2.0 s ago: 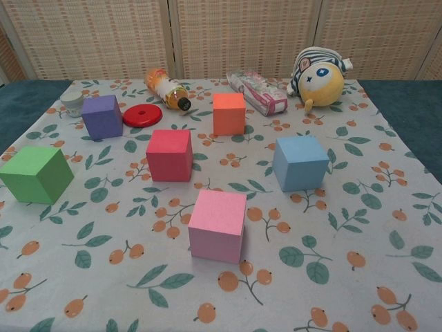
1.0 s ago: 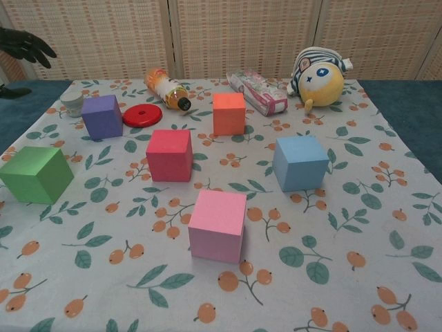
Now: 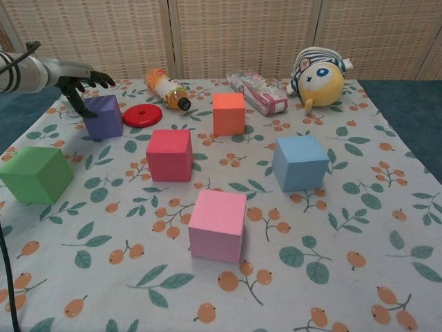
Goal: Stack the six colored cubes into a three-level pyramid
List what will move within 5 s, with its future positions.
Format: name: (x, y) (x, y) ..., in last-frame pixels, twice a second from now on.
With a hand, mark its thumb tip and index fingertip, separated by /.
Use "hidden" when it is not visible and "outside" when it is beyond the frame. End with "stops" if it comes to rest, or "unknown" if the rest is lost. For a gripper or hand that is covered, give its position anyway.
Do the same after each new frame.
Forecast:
purple cube: (102, 117) (103, 117) (99, 109) (85, 132) (111, 150) (123, 153) (130, 153) (133, 155) stops
left robot hand: (96, 116)/(115, 85) (99, 118)/(110, 95) (91, 112)/(108, 84) (76, 138)/(99, 105) (103, 155)/(126, 123) (115, 158)/(138, 127) (125, 157)/(148, 128) (128, 158)/(151, 129) (130, 159)/(153, 130) stops

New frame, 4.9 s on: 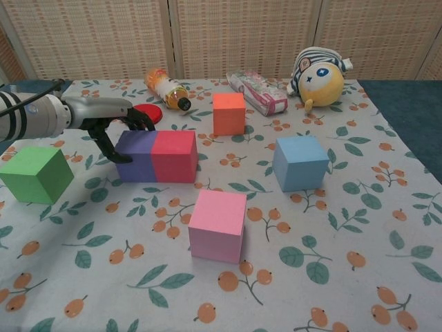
orange cube: (229, 113) (229, 113) (229, 113) (229, 113) (229, 113) (228, 113) (226, 114) (224, 114) (224, 123) (224, 132) (222, 133)
left robot hand: (132, 160)/(155, 131) (129, 162)/(158, 130) (123, 152)/(153, 113) (62, 126)/(90, 82) (26, 130)/(56, 85) (21, 138)/(54, 91) (12, 143)/(45, 94) (13, 147)/(47, 98) (19, 146)/(53, 96) (20, 144)/(55, 93) (13, 146)/(48, 94)
right robot hand: outside outside outside outside (347, 101)/(315, 54) (280, 102)/(256, 66) (244, 116)/(226, 85) (244, 118)/(222, 86) (268, 117)/(239, 80) (280, 115)/(248, 75) (245, 125)/(225, 88)

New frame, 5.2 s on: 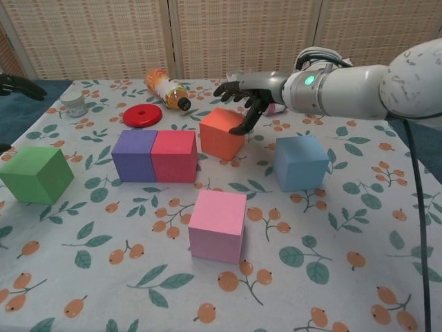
orange cube: (222, 133) (222, 133) (222, 133) (222, 133) (224, 132) (227, 129) (237, 123) (245, 133) (231, 146) (222, 153) (217, 155)
left robot hand: (11, 147)/(46, 95) (10, 149)/(46, 95) (9, 149)/(45, 96) (10, 150)/(46, 99) (10, 151)/(47, 101) (9, 151)/(45, 100) (4, 149)/(41, 97) (0, 145)/(35, 91) (0, 139)/(25, 82) (0, 140)/(22, 83) (0, 143)/(24, 88)
right robot hand: (230, 131)/(214, 95) (222, 145)/(211, 98) (224, 146)/(213, 101) (219, 144)/(211, 101) (221, 140)/(215, 104) (229, 137)/(224, 106) (242, 129)/(229, 98) (252, 141)/(230, 106) (237, 154)/(217, 119) (227, 162)/(209, 127) (223, 164)/(205, 130)

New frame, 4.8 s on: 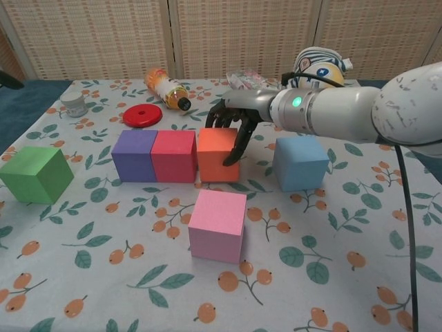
orange cube: (219, 154) (216, 156) (213, 156) (211, 155) (210, 155) stops
left robot hand: (0, 142)/(23, 86) (0, 145)/(25, 90) (0, 147)/(27, 92) (0, 147)/(27, 93) (0, 148)/(26, 94) (0, 149)/(26, 95) (0, 148)/(26, 93) (0, 145)/(27, 91) (0, 146)/(26, 92) (0, 148)/(23, 94) (6, 150)/(39, 102)
right robot hand: (224, 163)/(206, 129) (221, 165)/(203, 131) (218, 166)/(201, 131) (215, 165)/(200, 130) (214, 164)/(199, 130) (212, 166)/(197, 130) (213, 167)/(194, 121) (230, 145)/(210, 95) (233, 147)/(214, 99) (229, 155)/(207, 107) (249, 133)/(226, 82)

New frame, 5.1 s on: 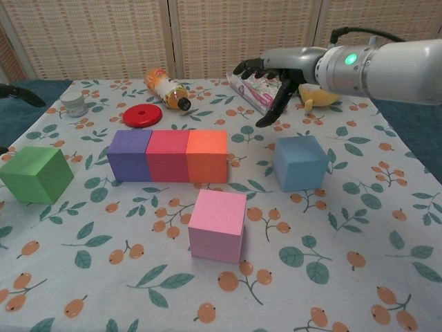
green cube: (37, 174) (37, 174) (39, 173) (54, 148) (89, 102) (129, 105) (143, 117) (145, 120) stops
left robot hand: (8, 150)/(45, 104) (4, 172)/(46, 124) (18, 179)/(52, 139) (40, 152)/(65, 120) (76, 105)/(97, 73) (119, 107)/(136, 76) (136, 121)/(153, 86) (138, 125)/(154, 87) (139, 126)/(155, 88) stops
right robot hand: (257, 124)/(234, 73) (385, 73)/(362, 5) (427, 6)/(407, 0) outside outside outside outside outside outside outside outside

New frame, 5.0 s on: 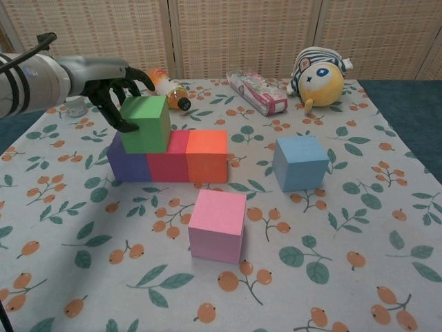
light blue cube: (300, 163) (300, 163) (300, 163) (300, 163) (300, 163) (300, 163) (300, 163) (283, 135) (233, 111) (202, 115) (192, 120)
left robot hand: (138, 129)/(154, 90) (139, 129)/(156, 86) (135, 126)/(153, 79) (124, 111)/(143, 57) (65, 95)/(83, 32) (17, 104)/(39, 43) (10, 119)/(37, 53) (6, 117)/(32, 50) (5, 119)/(33, 51) (6, 120)/(36, 52) (7, 121)/(37, 53)
right robot hand: outside outside outside outside (393, 151)/(356, 89) (336, 167)/(305, 111) (315, 174)/(289, 136) (297, 147)/(280, 107) (242, 122)/(233, 82) (211, 125)/(207, 87) (200, 130)/(197, 93)

